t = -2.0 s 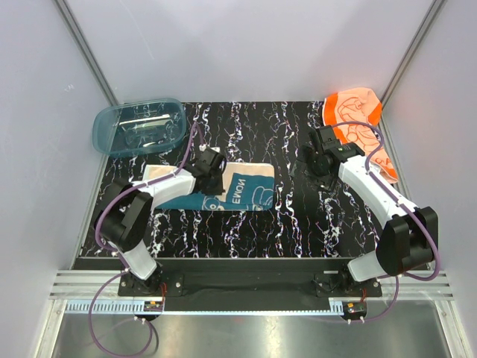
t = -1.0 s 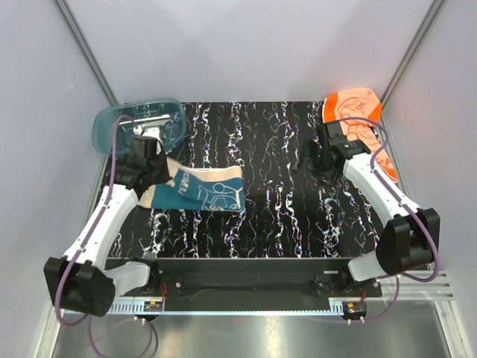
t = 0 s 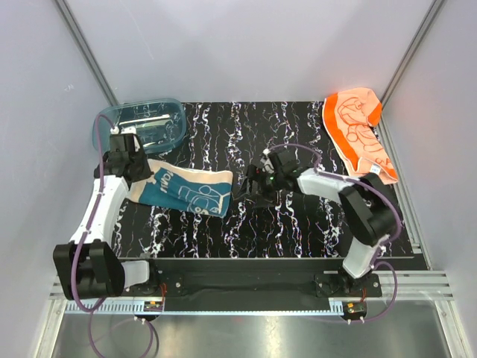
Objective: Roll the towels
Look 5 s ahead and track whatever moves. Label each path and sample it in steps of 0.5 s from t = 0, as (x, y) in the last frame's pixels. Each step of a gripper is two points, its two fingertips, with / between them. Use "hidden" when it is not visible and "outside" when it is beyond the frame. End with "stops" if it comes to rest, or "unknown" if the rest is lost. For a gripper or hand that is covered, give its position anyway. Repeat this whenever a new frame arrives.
teal and cream towel: (181, 189) (180, 189) (213, 183) (232, 188) (239, 184) (227, 185) (233, 182) (238, 180) (234, 184) (230, 189) (227, 180)
robot's left gripper: (147, 173)/(147, 173) (149, 177)/(149, 176) (181, 178)/(182, 178) (209, 177)/(210, 177) (215, 158)/(216, 158) (180, 192)/(181, 192) (204, 144)/(204, 144) (286, 155)/(286, 155) (242, 126)/(242, 126) (201, 176)/(202, 176) (207, 131)/(209, 131)
robot's right gripper: (237, 198)/(254, 205) (219, 208)/(227, 212) (262, 195)/(262, 195) (282, 204)/(301, 214) (289, 206)/(310, 215) (288, 205)/(310, 215) (290, 193)/(312, 203) (330, 163)/(350, 181) (320, 169)/(340, 185) (255, 199)/(279, 195) (243, 201)/(267, 190)

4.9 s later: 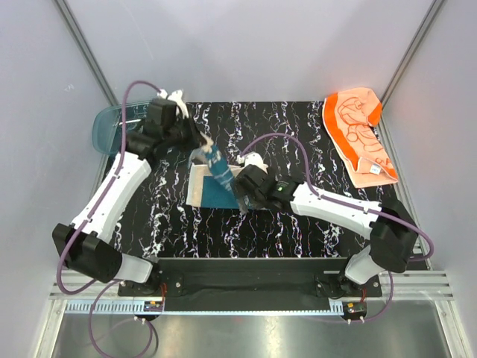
teal and cream towel: (227, 181) (227, 177) (229, 176) (233, 174) (239, 181) (241, 187) (241, 188) (241, 189) (239, 187) (236, 180) (237, 187)
robot's left gripper: (205, 142)/(206, 141) (219, 126)/(220, 126) (222, 123)/(223, 123) (226, 123)/(227, 123) (255, 135)/(256, 135) (221, 173)/(221, 173) (232, 130)/(232, 130) (201, 193)/(202, 193) (198, 180)/(198, 180) (211, 136)/(211, 136) (194, 186)/(194, 186)
robot's right gripper: (244, 203)/(268, 193) (242, 197)/(265, 185) (251, 197)/(272, 188) (262, 187)/(262, 187) (297, 180)/(297, 180) (293, 194)/(293, 194) (292, 186)/(292, 186) (277, 203)/(277, 203) (270, 209)/(271, 208) (268, 215)/(290, 213) (271, 212)/(295, 211)

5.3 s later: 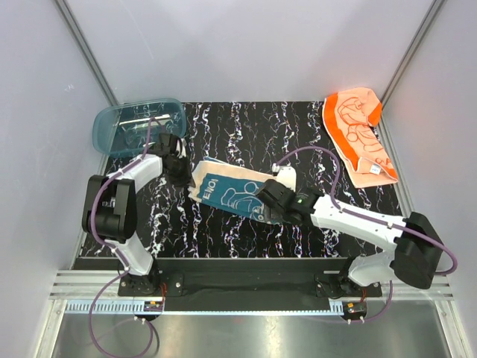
teal and cream towel: (237, 191) (237, 194) (240, 198) (242, 200) (243, 200) (243, 200) (243, 200) (243, 200) (243, 200) (243, 198) (240, 197)
robot's left gripper: (192, 186)/(195, 185) (178, 186)/(195, 182) (190, 177)/(211, 180) (229, 192)/(248, 204) (273, 225)/(286, 241) (270, 227)/(279, 237) (267, 231)/(276, 239) (270, 232)/(280, 242) (271, 236)/(277, 241) (271, 236)/(271, 236) (268, 223)/(268, 223)
robot's right gripper: (270, 213)/(287, 213) (271, 209)/(275, 210) (265, 224)/(279, 225) (325, 166)/(344, 177) (322, 187)/(340, 199) (320, 188)/(338, 199) (319, 189)/(337, 199) (318, 189)/(335, 199) (318, 191)/(334, 201) (304, 185)/(318, 194) (293, 185)/(307, 193)

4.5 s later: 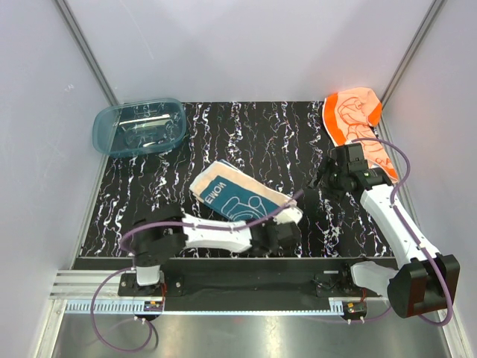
teal and cream towel: (243, 198) (240, 197) (237, 195) (234, 195) (232, 195) (232, 195) (234, 196) (240, 199) (246, 201) (245, 203) (244, 205)
robot's left gripper: (271, 238)/(271, 238) (269, 225)/(269, 225) (249, 215)/(249, 215) (240, 217)/(240, 217) (238, 219)/(239, 218) (234, 205)/(246, 206) (244, 212)/(258, 224) (244, 217)/(252, 224) (257, 228)/(259, 229) (264, 236)/(265, 236) (257, 224)/(258, 223)
robot's right gripper: (307, 186)/(322, 195) (294, 185)/(309, 193) (277, 183)/(289, 188) (260, 189)/(268, 193) (255, 193)/(262, 197) (255, 192)/(262, 195) (254, 192)/(262, 196) (255, 192)/(263, 196) (274, 182)/(292, 189) (301, 162)/(323, 171) (278, 202)/(293, 211)

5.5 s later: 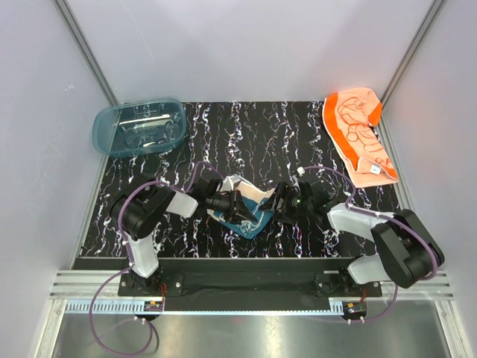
robot's left gripper: (256, 222)/(257, 221) (251, 222)/(256, 218) (243, 205)/(259, 208) (249, 210)/(265, 223) (247, 217)/(263, 230) (250, 222)/(256, 227) (247, 218)/(253, 221) (248, 218)/(253, 220) (248, 219)/(252, 219) (249, 219)/(253, 219) (242, 219)/(253, 217)
robot's right gripper: (260, 209)/(273, 217) (260, 206)/(265, 209) (260, 202)/(265, 204) (260, 203)/(264, 204) (259, 204)/(264, 205) (258, 205)/(263, 206) (257, 195)/(276, 198) (276, 181)/(296, 187) (266, 194)/(282, 201) (250, 200)/(265, 206) (253, 201)/(257, 204)

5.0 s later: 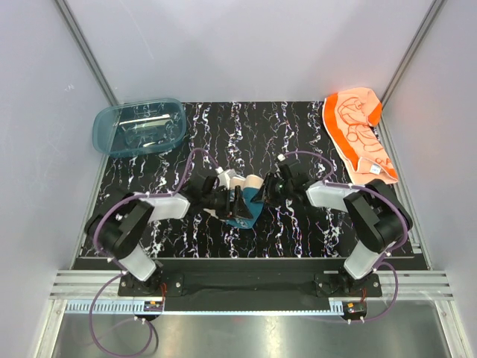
robot's left gripper: (242, 219)/(253, 217) (237, 206)/(258, 218) (244, 217)/(261, 233) (252, 221)/(255, 223) (253, 217)/(256, 220) (253, 215)/(256, 216) (248, 212)/(250, 212) (244, 211)/(245, 209) (231, 210)/(244, 208) (235, 207)/(254, 219) (234, 208)/(249, 219)
robot's right gripper: (253, 201)/(257, 204) (253, 204)/(259, 205) (255, 206)/(261, 208) (259, 208)/(264, 209) (263, 201)/(286, 205) (271, 186)/(293, 193) (254, 193)/(272, 201) (246, 195)/(258, 201) (245, 197)/(253, 200) (241, 198)/(249, 201) (241, 199)/(249, 201)

